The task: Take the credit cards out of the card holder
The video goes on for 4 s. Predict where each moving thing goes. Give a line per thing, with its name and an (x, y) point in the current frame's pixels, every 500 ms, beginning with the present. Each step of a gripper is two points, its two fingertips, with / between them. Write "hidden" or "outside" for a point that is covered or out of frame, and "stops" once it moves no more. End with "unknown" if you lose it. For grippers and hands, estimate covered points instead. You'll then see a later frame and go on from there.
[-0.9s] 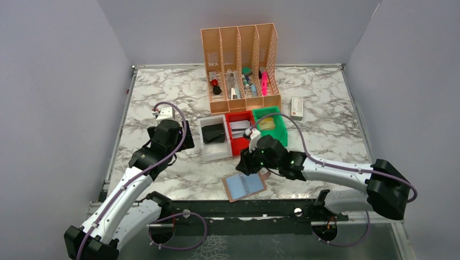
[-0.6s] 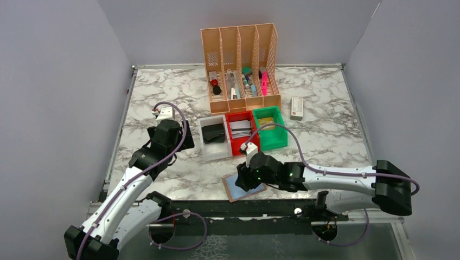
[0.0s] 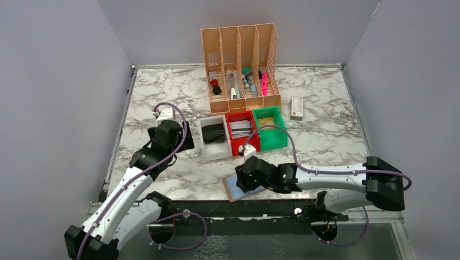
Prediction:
robot's right gripper: (237, 184)/(244, 179) (234, 185)/(246, 177) (227, 190)/(241, 180) (232, 185)/(239, 181) (234, 178)/(251, 171) (245, 180)/(260, 174) (243, 180)/(257, 175) (261, 136)/(280, 134) (277, 133)/(295, 134)

